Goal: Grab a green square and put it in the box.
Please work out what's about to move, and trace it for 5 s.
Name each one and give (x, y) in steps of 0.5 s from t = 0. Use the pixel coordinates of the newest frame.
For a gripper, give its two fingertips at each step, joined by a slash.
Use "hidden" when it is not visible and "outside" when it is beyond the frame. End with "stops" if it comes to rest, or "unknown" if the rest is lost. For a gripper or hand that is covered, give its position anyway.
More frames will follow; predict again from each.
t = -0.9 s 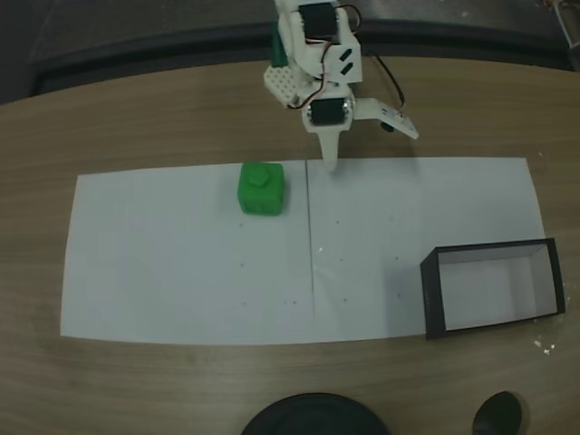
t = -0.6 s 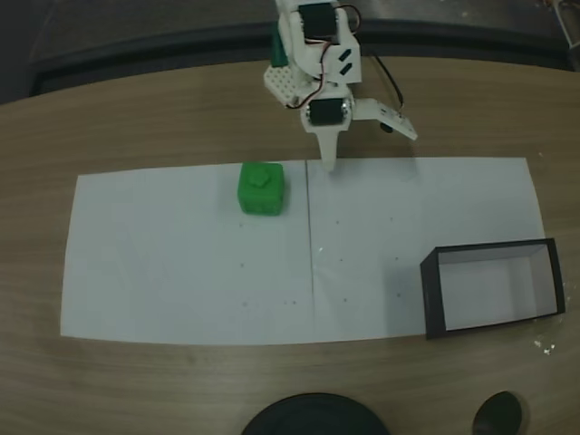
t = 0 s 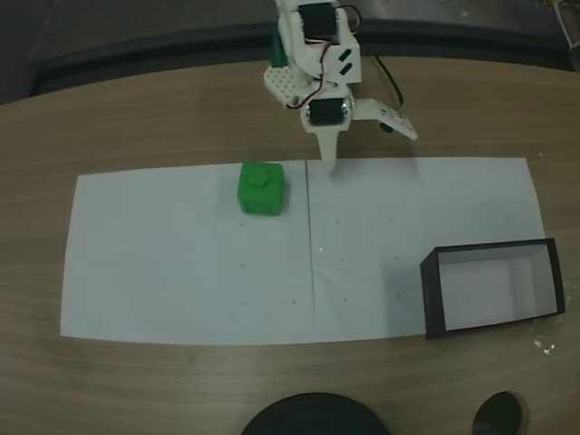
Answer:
green cube block: (261, 188) (261, 188) (261, 188) (261, 188) (261, 188) (262, 188) (278, 197) (373, 239) (507, 249) (489, 277) (477, 292)
white robot gripper: (329, 171)/(328, 167) (329, 171)/(328, 167) (255, 178)/(266, 175) (229, 151)/(247, 144) (238, 185)/(254, 155) (249, 209)/(262, 170) (271, 215)/(278, 178) (378, 258)/(364, 221) (529, 261)/(490, 235) (539, 268)/(495, 240) (505, 247)/(466, 221)

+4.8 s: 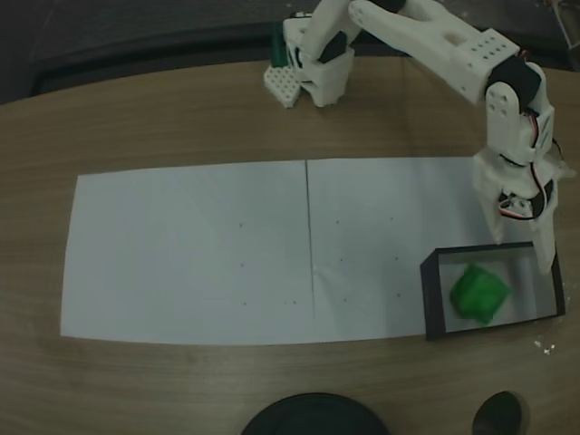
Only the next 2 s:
green cube block: (478, 294) (476, 288) (473, 283) (470, 279) (470, 279)
white robot gripper: (545, 273)/(498, 243) (447, 207)/(418, 187) (349, 141)/(339, 132) (278, 103)/(282, 100) (320, 171)/(320, 165)

